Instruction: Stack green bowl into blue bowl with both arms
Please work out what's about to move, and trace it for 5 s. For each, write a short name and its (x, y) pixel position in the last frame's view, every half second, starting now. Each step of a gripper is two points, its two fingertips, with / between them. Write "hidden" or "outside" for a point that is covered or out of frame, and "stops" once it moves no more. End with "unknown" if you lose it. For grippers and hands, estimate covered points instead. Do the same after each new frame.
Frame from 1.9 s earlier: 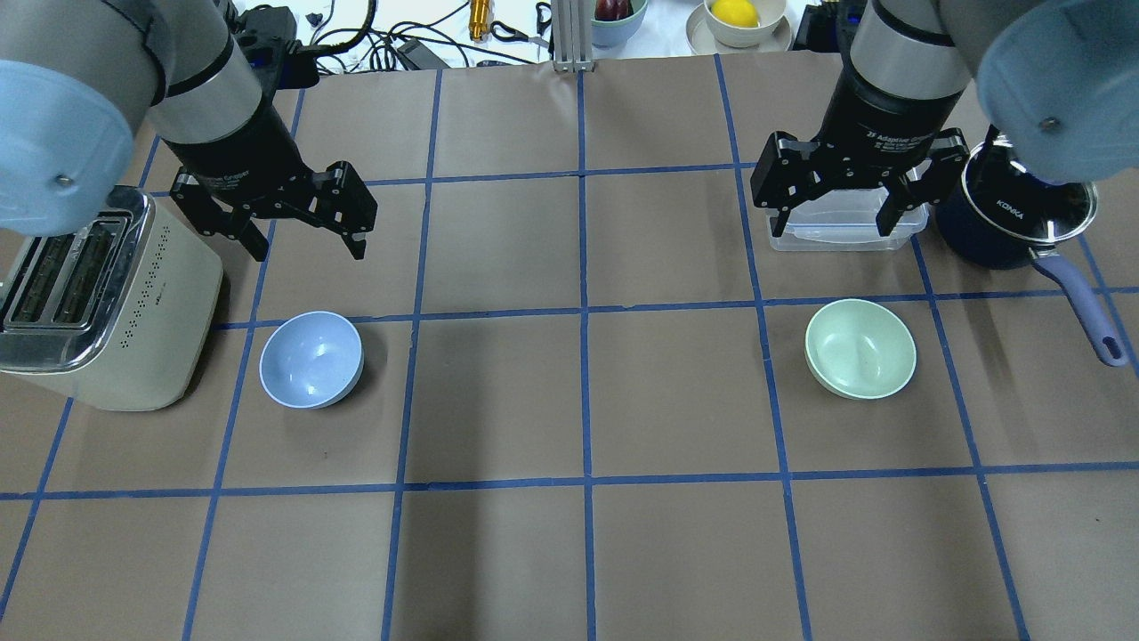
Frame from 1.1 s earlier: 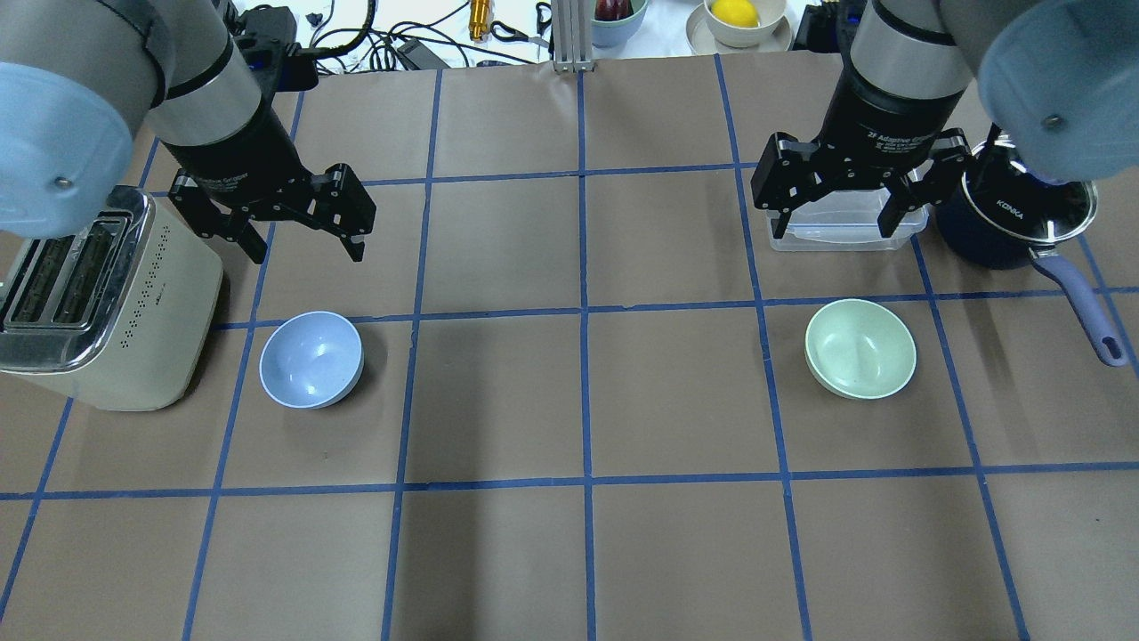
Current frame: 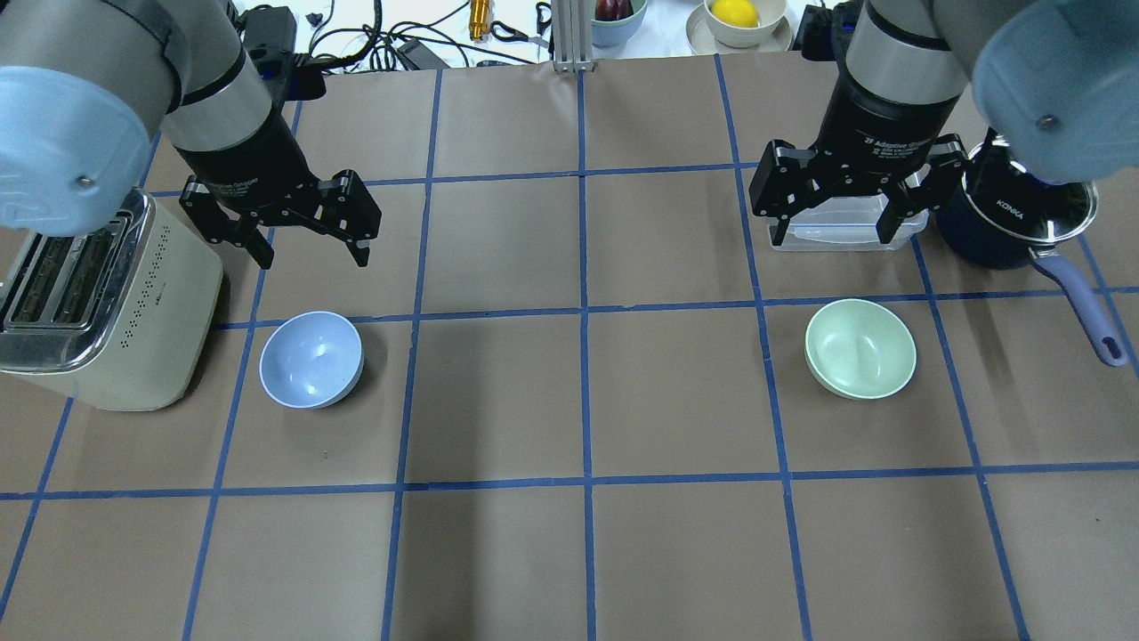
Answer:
blue bowl: (311, 360) (311, 360) (311, 360) (311, 360) (311, 360) (311, 360) (308, 360) (318, 331) (373, 282) (459, 285) (545, 288)
robot's left gripper: (275, 262)/(362, 259) (274, 262)/(361, 260) (252, 265)/(333, 260) (240, 306)/(313, 296) (236, 337)/(304, 326) (242, 354)/(300, 348) (255, 371)/(275, 370) (257, 344)/(261, 344) (336, 278)/(340, 278) (455, 277)/(458, 276) (513, 298)/(516, 297)

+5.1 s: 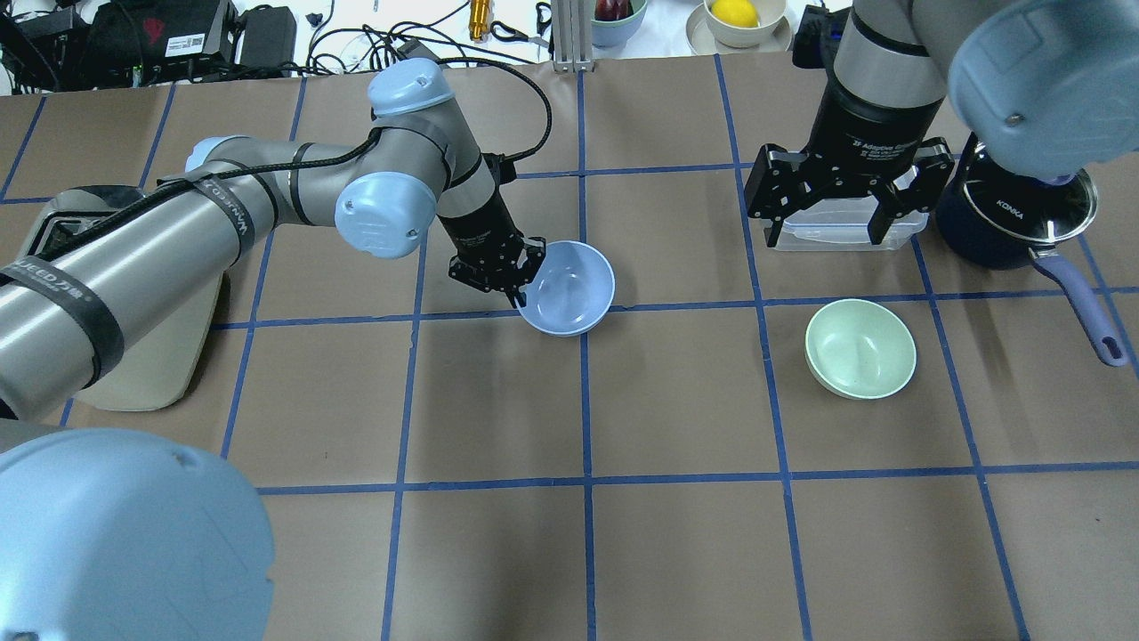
green bowl: (860, 349) (860, 349) (860, 349) (860, 349) (860, 349) (860, 349) (870, 335) (883, 317) (897, 299) (831, 241) (717, 224)
robot's left gripper: (518, 302)/(521, 301) (530, 310)/(533, 309) (496, 284)/(537, 278) (390, 222)/(461, 222) (333, 203)/(409, 204) (324, 203)/(401, 205) (324, 204)/(401, 206) (320, 205)/(398, 207) (304, 206)/(385, 208) (279, 208)/(361, 210) (276, 219)/(358, 222)
robot's right gripper: (773, 239)/(868, 236) (773, 239)/(868, 237) (774, 239)/(869, 237) (784, 242)/(873, 237) (784, 260)/(864, 258) (789, 328)/(862, 328) (796, 347)/(864, 348) (824, 350)/(837, 350) (834, 300)/(837, 300) (774, 216)/(778, 216) (656, 207)/(659, 208)

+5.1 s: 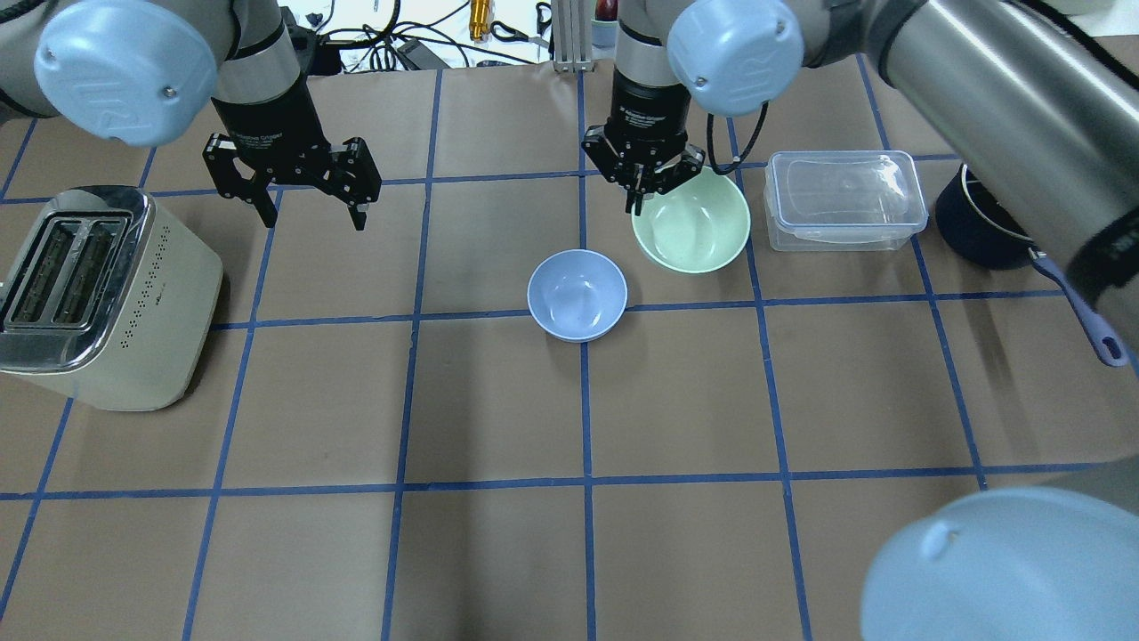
green bowl: (690, 221) (619, 244) (589, 277) (581, 286) stops
robot's left gripper: (277, 222)/(358, 224) (282, 234)/(362, 236) (282, 236)/(363, 238) (282, 236)/(363, 238) (282, 231)/(363, 233) (298, 219)/(380, 217) (322, 223)/(408, 227) (320, 241)/(406, 250) (304, 250)/(391, 255) (300, 238)/(388, 241) (301, 231)/(389, 233)
robot's right gripper: (635, 207)/(638, 208) (567, 232)/(570, 233) (541, 266)/(544, 266) (534, 278)/(541, 279) (520, 261)/(565, 269) (571, 216)/(644, 219) (688, 183)/(773, 178) (733, 206)/(824, 205) (745, 209)/(840, 213) (749, 215)/(847, 220) (749, 225)/(845, 230)

